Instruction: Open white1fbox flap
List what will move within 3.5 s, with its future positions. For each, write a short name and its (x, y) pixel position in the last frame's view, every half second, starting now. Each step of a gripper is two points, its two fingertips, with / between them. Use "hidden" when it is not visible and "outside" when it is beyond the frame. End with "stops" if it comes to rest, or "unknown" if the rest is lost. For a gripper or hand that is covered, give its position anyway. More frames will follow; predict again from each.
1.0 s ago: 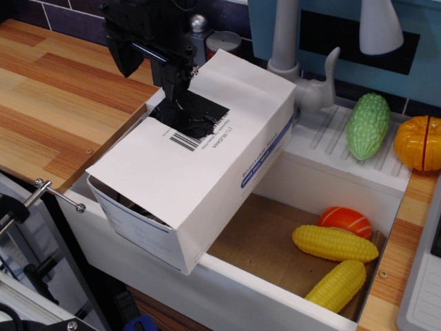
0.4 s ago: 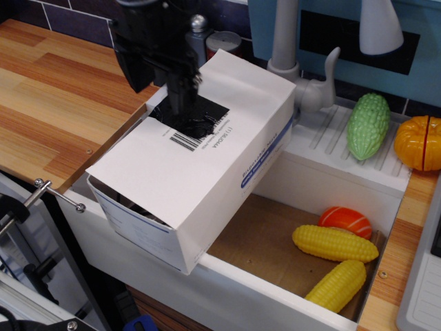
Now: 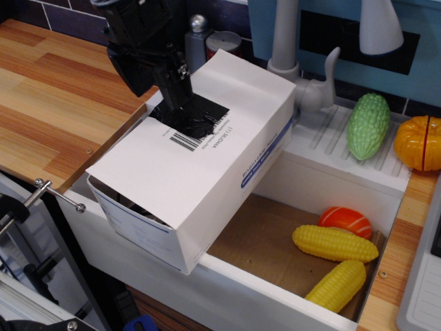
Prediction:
white cardboard box with flap: (193, 157) (193, 157) (194, 159) (200, 159) (203, 155) (205, 155) (205, 169) (224, 179)
black robot gripper: (139, 97)/(178, 114) (149, 113)/(192, 126) (158, 123)/(200, 131) (174, 114)/(220, 115) (192, 92)/(245, 83) (218, 104)/(289, 98) (292, 143)/(362, 125) (329, 185)/(405, 158)

